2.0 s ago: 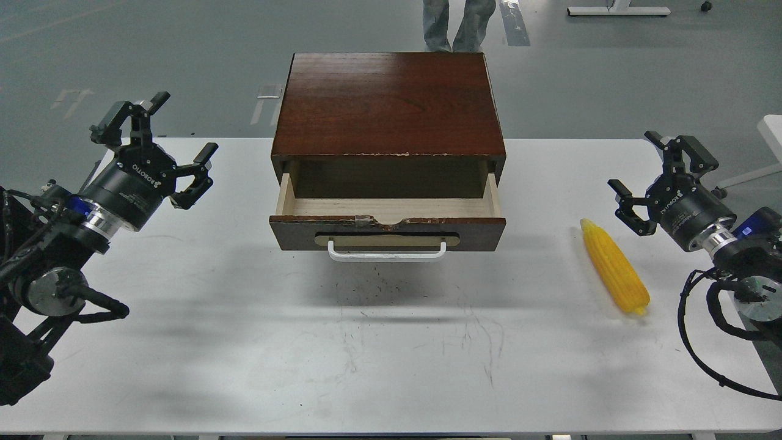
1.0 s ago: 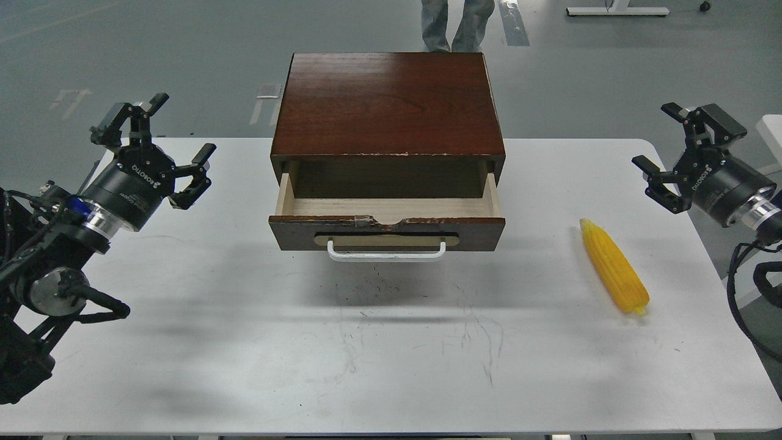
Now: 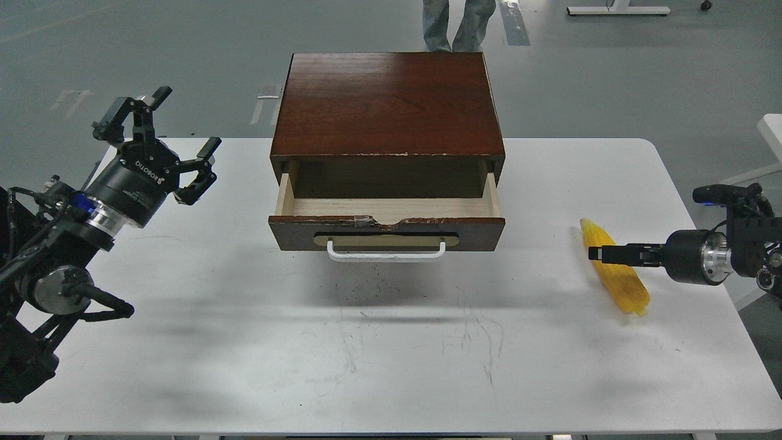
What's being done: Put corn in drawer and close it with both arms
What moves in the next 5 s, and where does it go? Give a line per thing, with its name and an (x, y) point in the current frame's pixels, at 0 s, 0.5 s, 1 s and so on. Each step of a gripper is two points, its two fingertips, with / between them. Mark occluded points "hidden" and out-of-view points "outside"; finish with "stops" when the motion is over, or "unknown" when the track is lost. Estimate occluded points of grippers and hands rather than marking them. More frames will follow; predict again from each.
yellow corn cob: (615, 266) (615, 270) (610, 257) (581, 126) (465, 115) (399, 158) (391, 190) (393, 193) (398, 193) (398, 208) (398, 209)
robot's left gripper: (159, 86)/(209, 131) (159, 86)/(209, 131) (161, 86)/(210, 132) (159, 84)/(209, 130) (156, 82)/(206, 128) (153, 81)/(203, 127) (150, 81)/(200, 128) (152, 83)/(202, 129) (149, 81)/(199, 128) (157, 70)/(205, 118) (174, 69)/(220, 118)
robot's right gripper: (591, 252)/(626, 254) (592, 268)/(617, 269) (606, 272)/(608, 272) (597, 133)/(599, 132) (461, 118)/(463, 116) (405, 169)/(405, 166) (404, 203)/(406, 192) (403, 218)/(410, 184) (399, 203)/(409, 159) (453, 77)/(487, 74) (616, 80)/(599, 130)

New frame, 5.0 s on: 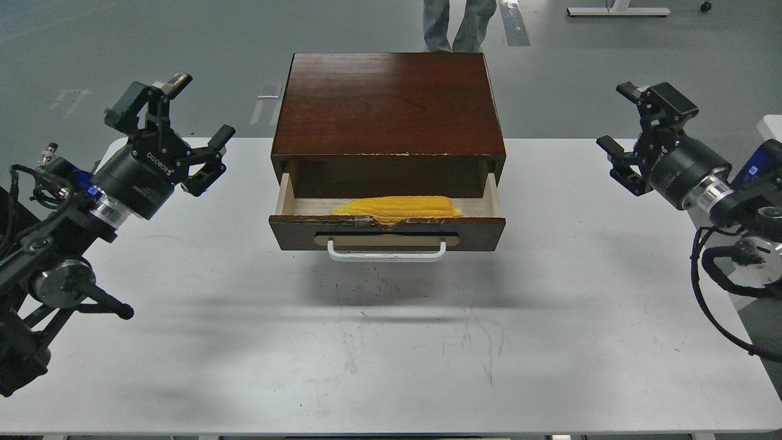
wooden drawer with white handle: (387, 216) (387, 216) (387, 216) (387, 216) (387, 216) (387, 216) (387, 216) (387, 216) (387, 203) (387, 189) (387, 180)
robot's left gripper: (180, 72)/(224, 120) (278, 116)/(280, 145) (381, 224)/(379, 222) (384, 304)/(384, 304) (395, 307)/(395, 307) (384, 276)/(384, 276) (371, 274)/(371, 274) (369, 268)/(369, 268) (365, 248)/(365, 248) (360, 217)/(360, 217) (357, 203)/(357, 203)
robot's right gripper: (624, 88)/(602, 138) (625, 121)/(595, 166) (623, 129)/(593, 174) (620, 136)/(592, 180) (620, 144)/(592, 189) (620, 146)/(592, 190) stops

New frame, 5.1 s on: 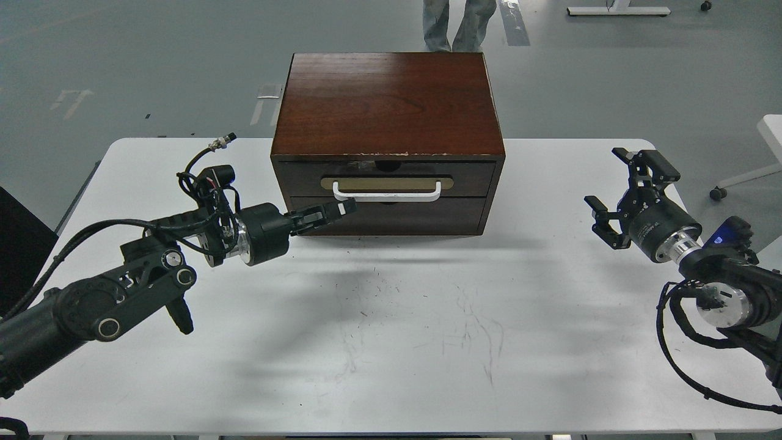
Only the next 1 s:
robot's left gripper: (355, 201)/(355, 201) (366, 215)/(366, 215) (320, 136)/(322, 172)

